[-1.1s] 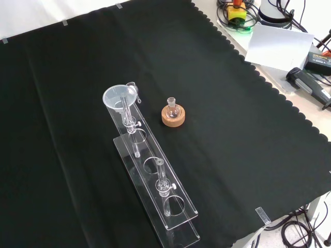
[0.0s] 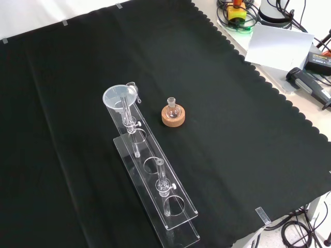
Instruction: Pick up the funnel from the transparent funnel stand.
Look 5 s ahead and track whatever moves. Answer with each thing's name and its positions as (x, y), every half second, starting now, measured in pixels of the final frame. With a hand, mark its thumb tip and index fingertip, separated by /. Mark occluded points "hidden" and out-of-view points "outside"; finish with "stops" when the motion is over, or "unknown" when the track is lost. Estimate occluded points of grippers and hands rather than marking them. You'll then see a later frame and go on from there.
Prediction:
five-fingered robot hand: outside outside outside (172, 11)/(112, 1) (164, 30)/(102, 14) (161, 47)/(97, 35) (157, 63)/(95, 56) (152, 77)/(90, 72) (146, 88)/(86, 84) (143, 97)/(85, 94) (149, 100)/(91, 98)

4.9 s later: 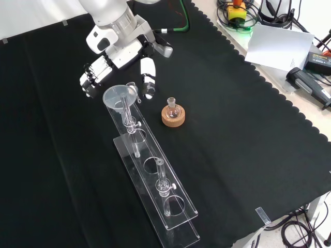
translucent plastic funnel: (121, 100) (121, 100) (121, 100) (121, 100) (121, 100) (121, 100) (126, 98) (132, 94) (140, 86) (139, 75) (137, 61)
transparent funnel stand: (154, 170) (154, 170) (154, 170) (154, 170) (154, 170) (154, 170) (158, 169) (161, 169) stops
five-fingered robot hand: (148, 99)/(90, 98) (152, 102)/(93, 101) (152, 106)/(95, 106) (149, 107)/(94, 105) (149, 109)/(94, 103) (150, 109)/(94, 104) (151, 112)/(99, 109) (150, 108)/(106, 106) (152, 99)/(119, 96) (149, 91)/(118, 86) (147, 79)/(115, 72)

